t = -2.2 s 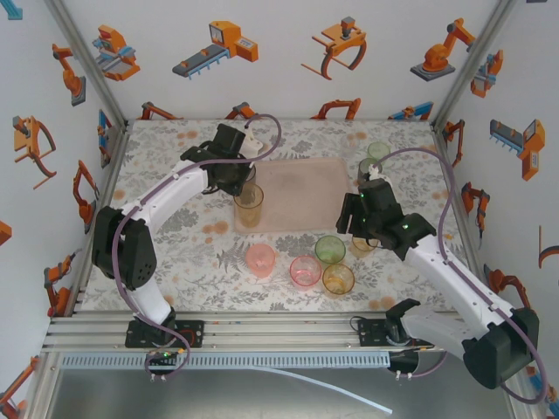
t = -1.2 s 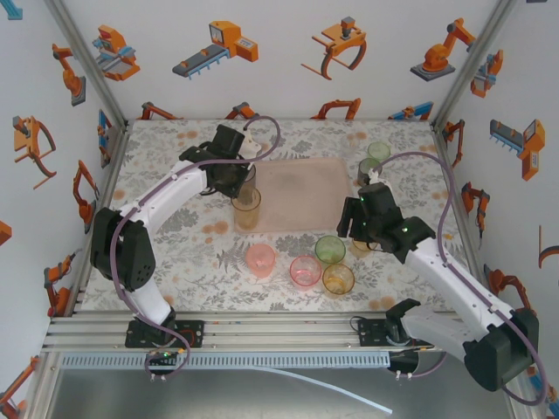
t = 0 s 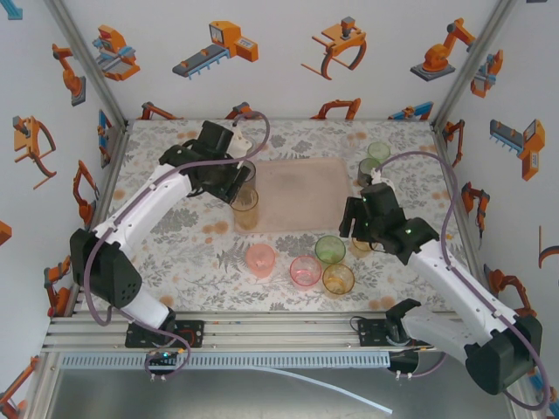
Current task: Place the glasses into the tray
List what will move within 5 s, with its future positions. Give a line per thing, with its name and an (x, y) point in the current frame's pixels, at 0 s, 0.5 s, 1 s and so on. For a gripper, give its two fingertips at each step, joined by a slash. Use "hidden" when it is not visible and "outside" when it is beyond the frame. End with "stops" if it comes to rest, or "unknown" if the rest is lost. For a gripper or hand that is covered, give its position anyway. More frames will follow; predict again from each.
robot's left gripper: (222, 176)/(237, 186) (208, 167)/(232, 183) (178, 159)/(210, 174) (175, 162)/(207, 173) (176, 163)/(207, 172) (176, 164)/(207, 172) (176, 165)/(207, 174) stops
robot's right gripper: (349, 215)/(369, 218) (353, 207)/(374, 210) (359, 199)/(379, 201) (343, 211)/(360, 211) (339, 227)/(354, 227) (338, 227)/(353, 226) (336, 231)/(349, 230) (339, 233)/(350, 232) (339, 233)/(347, 232) (341, 232)/(347, 232) (344, 232)/(346, 232)

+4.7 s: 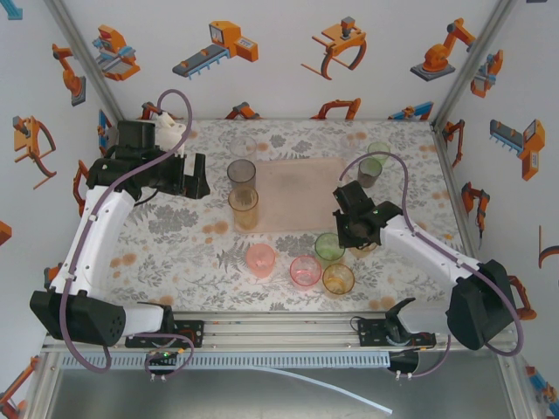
wide green glass: (329, 250) (330, 248) (329, 243) (320, 221) (302, 192) (289, 171) (283, 161) (281, 159) (278, 161) stops
robot's left gripper: (176, 169)/(207, 177) (175, 169)/(206, 177) (175, 169)/(206, 177) (174, 169)/(205, 178) (170, 172)/(201, 184) (173, 177)/(203, 190) stops
robot's right gripper: (343, 232)/(346, 232) (345, 232)/(346, 232) (345, 226)/(346, 226) (339, 204)/(339, 204) (318, 174)/(318, 174) (299, 153)/(299, 153) (297, 143)/(297, 143) (295, 142)/(295, 142) (291, 145)/(291, 145) stops

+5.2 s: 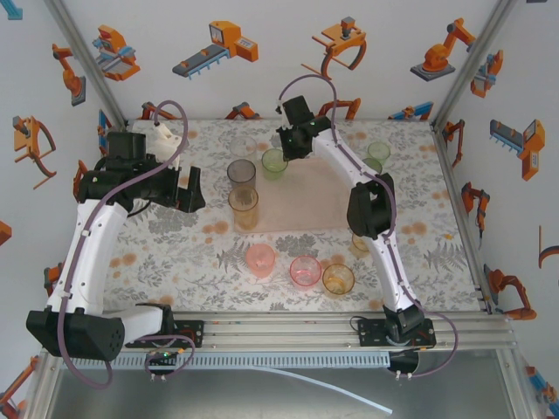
robot's right gripper: (286, 148)/(287, 148) (281, 146)/(288, 145) (279, 144)/(288, 143) (280, 140)/(291, 139) (305, 147)/(317, 145) (345, 192)/(358, 192) (368, 204)/(382, 206) (373, 212)/(387, 214) (377, 222)/(391, 225) (377, 225)/(388, 229) (379, 230)/(385, 231)

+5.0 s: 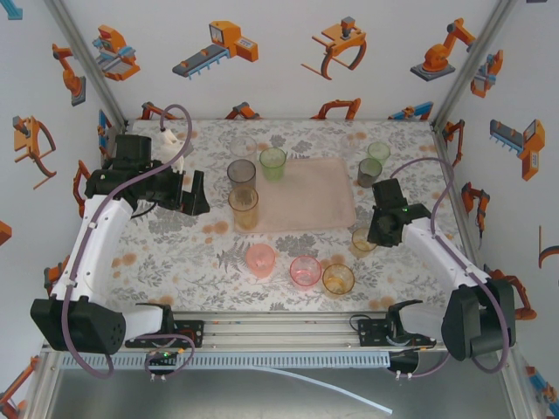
small amber glass: (363, 242) (361, 240) (361, 239) (363, 238) (364, 233) (361, 222) (342, 201) (310, 182) (285, 178) (276, 182) (274, 185)
robot's right gripper: (378, 230)/(385, 231) (379, 229)/(383, 230) (381, 229)/(382, 229) (383, 229)/(383, 229) (384, 224)/(385, 224) (385, 211)/(385, 212) (366, 189)/(367, 189) (323, 163)/(324, 163) (295, 163)/(296, 162) (287, 167)/(288, 166) (285, 169)/(287, 168)

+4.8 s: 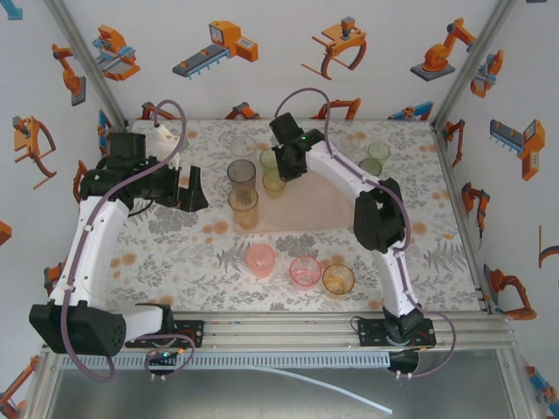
robot's left gripper: (178, 181)/(205, 190) (177, 181)/(205, 190) (176, 181)/(204, 190) (175, 181)/(202, 189) (171, 180)/(199, 188) stops
robot's right gripper: (286, 168)/(288, 167) (285, 171)/(287, 170) (284, 171)/(289, 170) (281, 171)/(290, 169) (283, 168)/(294, 166) (284, 159)/(296, 156) (322, 178)/(335, 176) (348, 226)/(362, 225) (353, 251)/(366, 251) (356, 253)/(369, 254) (354, 262)/(367, 263)

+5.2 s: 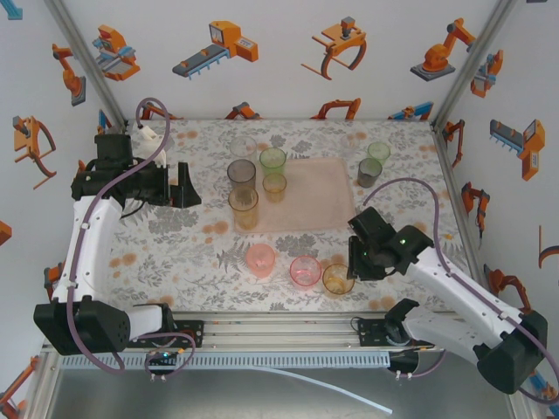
wide amber glass: (337, 280) (337, 280) (337, 280) (338, 279) (338, 276) (340, 270) (339, 253) (327, 226) (298, 205) (282, 205) (279, 208)
robot's right gripper: (353, 262)/(365, 263) (351, 264)/(361, 264) (354, 263)/(362, 263) (353, 262)/(360, 262) (355, 260)/(358, 261) (361, 259)/(361, 259) (361, 239)/(361, 239) (350, 210)/(350, 210) (313, 186)/(313, 186) (296, 189)/(297, 189) (293, 192)/(294, 192)

